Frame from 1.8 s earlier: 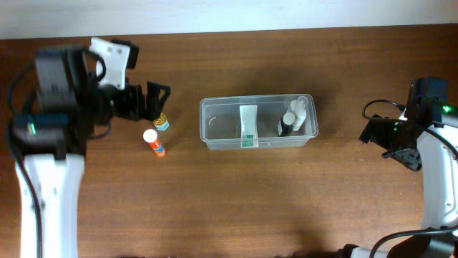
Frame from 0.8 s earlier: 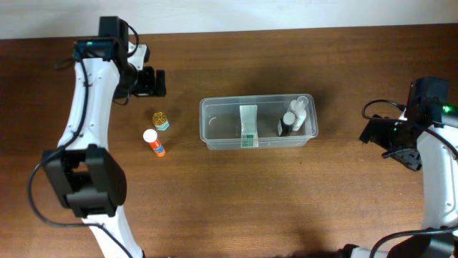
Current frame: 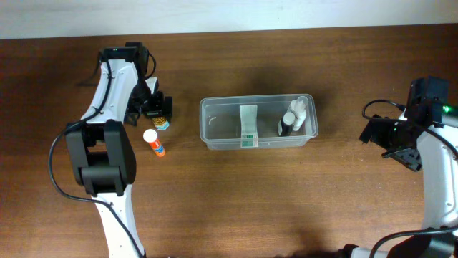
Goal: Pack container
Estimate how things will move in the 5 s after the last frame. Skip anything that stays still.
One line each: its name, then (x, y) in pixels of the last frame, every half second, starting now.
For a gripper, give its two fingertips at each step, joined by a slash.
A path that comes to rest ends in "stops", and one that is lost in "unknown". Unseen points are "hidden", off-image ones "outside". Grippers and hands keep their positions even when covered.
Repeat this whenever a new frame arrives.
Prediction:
small jar with gold lid: (161, 121) (161, 121) (161, 121) (161, 121) (161, 121) (161, 121) (161, 121) (161, 118) (160, 103) (160, 88) (167, 80)
robot's left gripper: (139, 126)/(170, 122) (138, 126)/(169, 121) (140, 122)/(170, 117) (148, 122)/(179, 119) (149, 124)/(179, 121) (150, 128)/(180, 125) (155, 128)/(172, 126) (158, 128)/(170, 126) (157, 127)/(169, 126) (152, 96)/(165, 95) (187, 90)/(201, 90)

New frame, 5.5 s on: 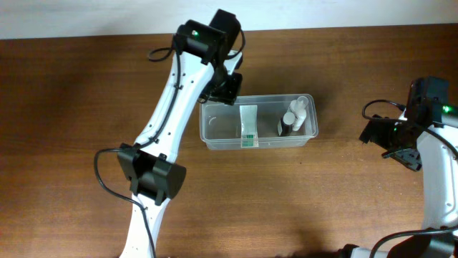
small jar with gold lid: hidden (226, 111) (226, 121) (227, 123) stops
robot's left gripper: (220, 100)/(233, 103) (224, 112)/(236, 115) (223, 123)/(235, 126) (223, 125)/(235, 128) (222, 123)/(238, 127) (223, 121)/(238, 125) (220, 109)/(241, 114) (186, 93)/(220, 99) (138, 111)/(176, 111) (141, 139)/(176, 138) (139, 147)/(173, 144)

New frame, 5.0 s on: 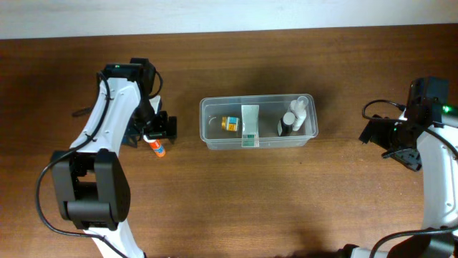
orange tube with white cap: (154, 143) (154, 143) (154, 143) (154, 143) (154, 143) (155, 143) (157, 130) (176, 106) (215, 98) hidden hidden
robot's left gripper: (139, 147)/(173, 144) (144, 147)/(171, 144) (148, 146)/(167, 144) (151, 146)/(164, 145) (152, 146)/(163, 145) (153, 146)/(162, 145) (152, 135)/(160, 134) (179, 100)/(188, 99) (215, 97)/(224, 99) (218, 98)/(227, 100) (212, 115)/(221, 117)

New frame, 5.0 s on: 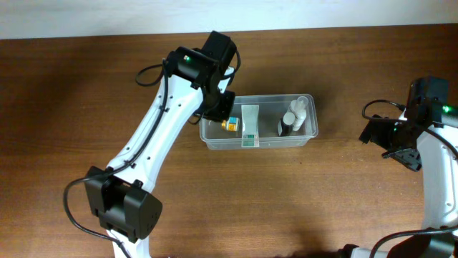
orange tube with white cap: hidden (217, 125) (216, 128) (216, 128) (216, 129) (215, 129) (213, 135) stops
robot's left gripper: (212, 115)/(221, 117) (212, 125)/(220, 127) (211, 131)/(219, 133) (212, 131)/(220, 133) (212, 128)/(221, 130) (212, 128)/(221, 130) (212, 126)/(222, 128) (211, 126)/(223, 128) (193, 113)/(219, 116) (146, 93)/(185, 91) (90, 121)/(138, 112)

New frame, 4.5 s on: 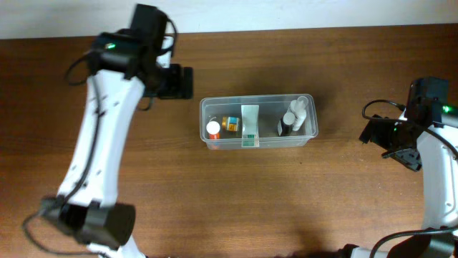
robot's left gripper: (146, 93)/(185, 91) (90, 121)/(138, 112) (77, 188)/(129, 182) (97, 218)/(143, 208) (110, 178)/(153, 174) (141, 166)/(176, 177) (152, 164)/(185, 178) (145, 159)/(182, 174) (133, 159)/(172, 168) stops

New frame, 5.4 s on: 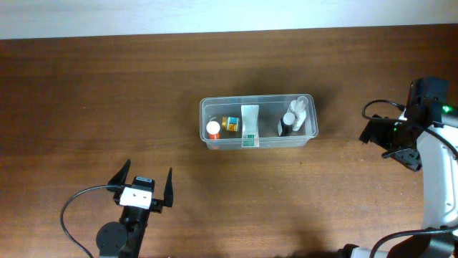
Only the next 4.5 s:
robot's right gripper: (365, 140)/(399, 160) (367, 135)/(400, 155) (360, 115)/(395, 129) (336, 139)/(377, 137) (324, 150)/(363, 143) (323, 152)/(361, 147) (318, 158)/(355, 154) stops

